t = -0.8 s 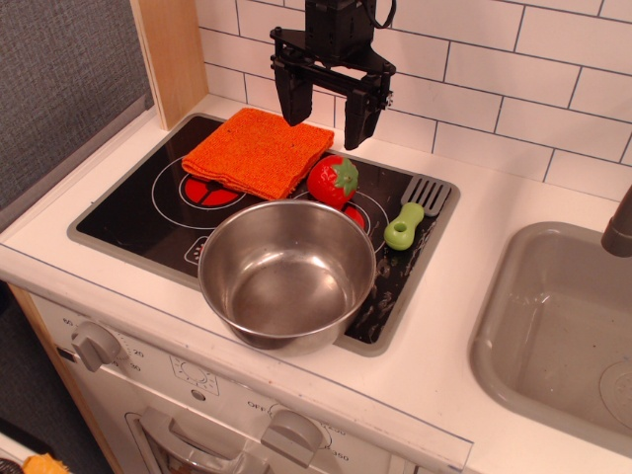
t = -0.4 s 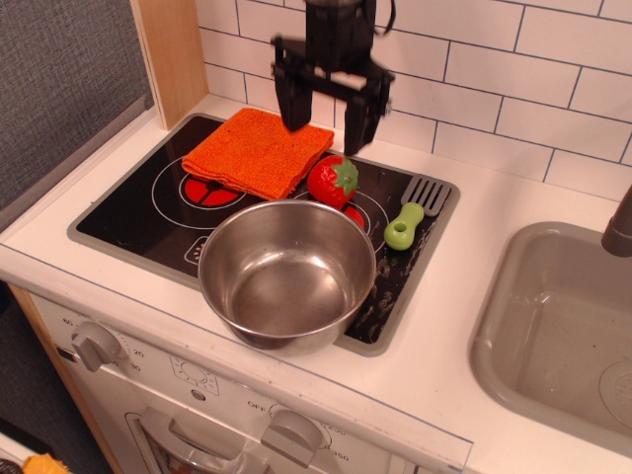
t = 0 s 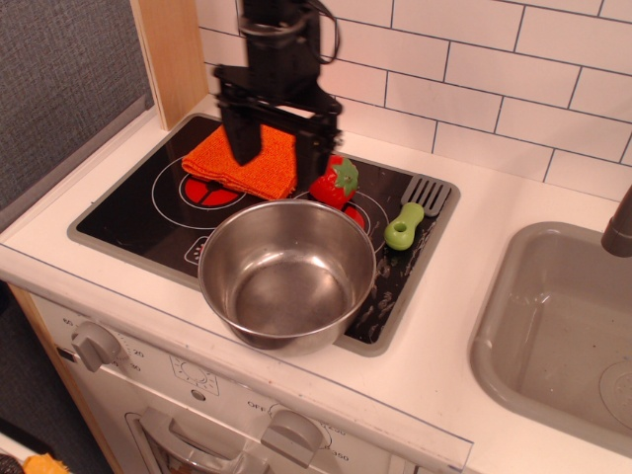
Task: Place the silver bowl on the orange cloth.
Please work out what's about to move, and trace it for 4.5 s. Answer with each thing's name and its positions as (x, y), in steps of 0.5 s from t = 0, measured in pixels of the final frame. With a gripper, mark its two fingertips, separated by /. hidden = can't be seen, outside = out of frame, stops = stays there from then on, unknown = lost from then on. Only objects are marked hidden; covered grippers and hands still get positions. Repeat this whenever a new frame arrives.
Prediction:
silver bowl: (287, 276) (287, 276) (286, 276) (291, 273) (276, 206) (259, 137) (264, 126) (261, 125) (270, 130) (275, 131)
red toy strawberry: (333, 182) (333, 182) (333, 182) (333, 182) (334, 180) (340, 173) (354, 142) (388, 138) (391, 141) (396, 140)
black robot gripper: (244, 163)/(305, 193) (202, 235)/(262, 267) (198, 255)/(239, 285) (204, 254)/(223, 271) (195, 196)/(208, 205) (186, 135)/(198, 140) (193, 125)/(207, 128) (186, 122)/(212, 127) (195, 115)/(244, 129) (206, 121)/(266, 143)

